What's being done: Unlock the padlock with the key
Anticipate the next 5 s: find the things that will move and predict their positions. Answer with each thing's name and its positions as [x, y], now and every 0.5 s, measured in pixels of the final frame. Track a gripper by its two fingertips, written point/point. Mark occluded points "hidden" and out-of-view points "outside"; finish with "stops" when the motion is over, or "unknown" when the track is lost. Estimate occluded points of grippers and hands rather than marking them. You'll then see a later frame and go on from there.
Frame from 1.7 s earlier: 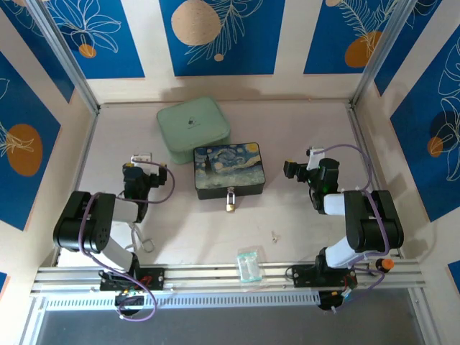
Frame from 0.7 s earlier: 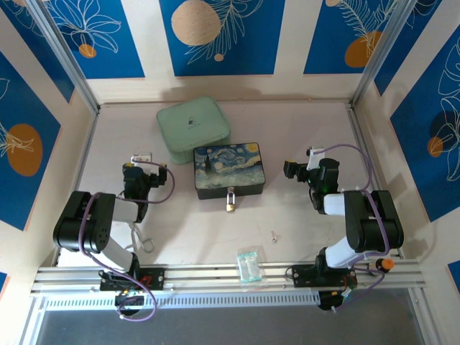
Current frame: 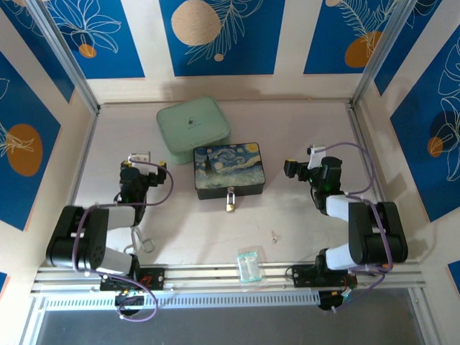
small silver key: [274, 236] [274, 236] [274, 236] [274, 236] hidden hidden hidden hidden hidden [237, 220] [236, 214]
robot's left gripper: [134, 161]/[159, 162] [121, 164]/[141, 153] [150, 185]/[163, 172] [185, 213]/[207, 207] [206, 215]/[229, 212] [208, 218]/[230, 214] [205, 217]/[228, 213] [204, 215]/[224, 212] [218, 210]/[232, 209] [230, 208]/[239, 207] [233, 209]/[236, 208]
robot's right gripper: [290, 160]/[312, 158] [297, 144]/[318, 149] [284, 174]/[302, 182] [266, 218]/[286, 221] [271, 234]/[284, 234] [271, 238]/[280, 237] [275, 239]/[279, 239] [273, 235]/[274, 235] [252, 227]/[252, 227] [238, 219]/[238, 219] [236, 219]/[237, 219]

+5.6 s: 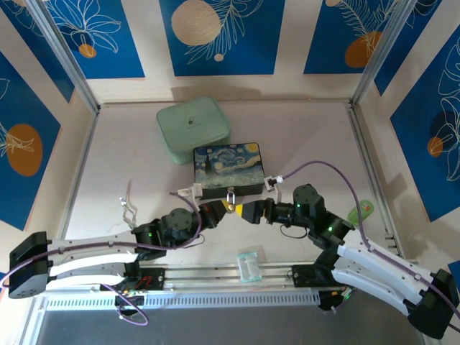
small silver key: [234, 208] [234, 204] [234, 201] [234, 200] [235, 201] [237, 202] [239, 202] [244, 204] [251, 206] [258, 209] [259, 210]
robot's left gripper: [226, 202]/[226, 202] [229, 200]/[229, 200] [231, 196]/[231, 196] [233, 194]/[233, 194] [234, 193]/[234, 193] [236, 192]/[236, 192] [237, 192]/[240, 191] [233, 192]/[242, 188] [217, 196]/[232, 191] [212, 202]/[230, 201] [227, 203]/[236, 204]
robot's right gripper: [237, 207]/[248, 204] [233, 199]/[236, 197] [233, 201]/[235, 199] [235, 201]/[235, 199] [236, 201]/[236, 201] [238, 200]/[238, 200] [240, 201]/[240, 201] [246, 199]/[246, 199] [258, 204]/[258, 205] [262, 210]/[263, 210] [264, 213]/[264, 213]

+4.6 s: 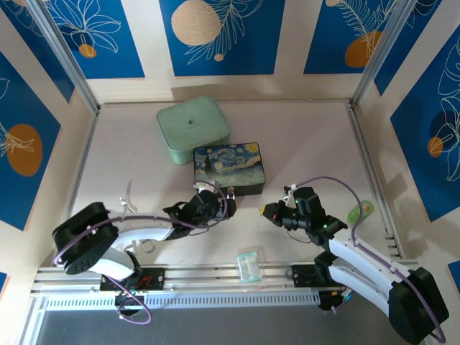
small silver key: [259, 209] [259, 210] [258, 211] [256, 212] [256, 213] [258, 211] [258, 212] [253, 215] [250, 215] [250, 211] [251, 210]
robot's left gripper: [215, 203]/[232, 202] [230, 204]/[236, 204] [228, 205]/[240, 205] [237, 206]/[238, 206] [224, 204]/[238, 202] [231, 202]/[244, 198] [237, 202]/[240, 201] [236, 206]/[238, 206] [238, 207]/[239, 206] stops
robot's right gripper: [263, 210]/[263, 211] [264, 213]/[264, 214] [261, 214]/[261, 214] [259, 215]/[259, 215] [259, 214]/[259, 215] [263, 211]/[263, 211] [264, 214]/[264, 214] [257, 215]/[257, 215] [253, 215]/[253, 216] [253, 211]/[253, 211] [255, 211]/[255, 211]

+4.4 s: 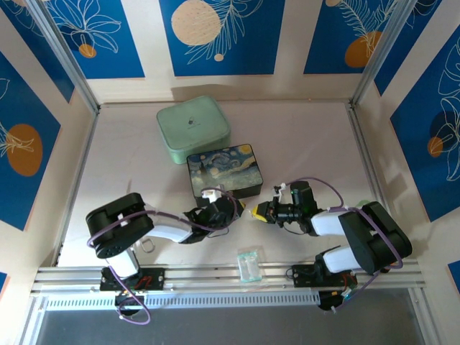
small silver key: [250, 211] [251, 210] [252, 209] [252, 208] [251, 206] [251, 206] [250, 205] [249, 204] [247, 201] stops
robot's right gripper: [253, 211]/[254, 211] [255, 211]/[255, 211] [254, 209]/[255, 209] [256, 206]/[256, 206] [254, 206]/[254, 206] [253, 206]/[253, 206] [254, 204]/[254, 204] [252, 202]/[252, 202] [249, 201]/[249, 201] [248, 200]/[248, 201] [247, 201]/[249, 205]

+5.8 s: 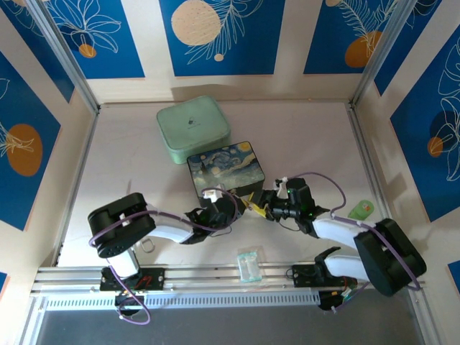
small silver key: [247, 205] [244, 213] [240, 220] [236, 222] [236, 222] [235, 220] [234, 219] [235, 220] [236, 221] [234, 223] [232, 224]
brass padlock: [239, 200] [235, 206] [232, 211] [229, 212] stops
robot's left gripper: [243, 204]/[243, 204] [241, 208]/[242, 208] [233, 215]/[233, 215] [232, 215]/[233, 215] [232, 216]/[233, 216] [232, 216]/[232, 215] [232, 215]/[232, 215] [233, 214]/[233, 214] [232, 216]/[232, 216] [226, 216]/[229, 215] [225, 213]/[232, 212]
robot's right gripper: [250, 198]/[255, 205] [248, 207]/[270, 205] [245, 220]/[259, 211] [240, 227]/[247, 220] [238, 223]/[242, 218] [237, 221]/[238, 220] [236, 221]/[237, 220] [240, 217]/[244, 215] [244, 215]/[252, 211] [247, 210]/[258, 206] [249, 210]/[261, 207]

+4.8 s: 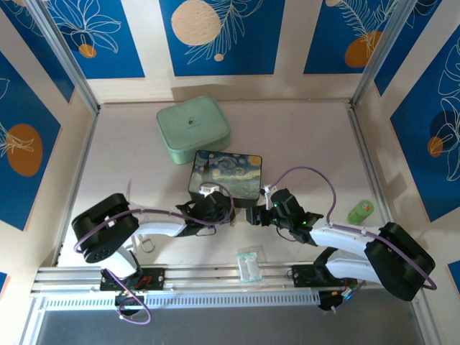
robot's left gripper: [225, 213]/[231, 212] [225, 218]/[230, 217] [220, 221]/[225, 221] [217, 221]/[223, 221] [214, 221]/[220, 222] [210, 220]/[220, 221] [205, 218]/[220, 222] [204, 219]/[219, 223] [210, 217]/[220, 221] [213, 220]/[221, 223] [213, 220]/[220, 223]
robot's right gripper: [248, 211]/[260, 207] [251, 207]/[263, 204] [254, 210]/[267, 207] [250, 213]/[265, 209] [244, 215]/[261, 212] [244, 220]/[261, 217] [246, 218]/[262, 216] stops

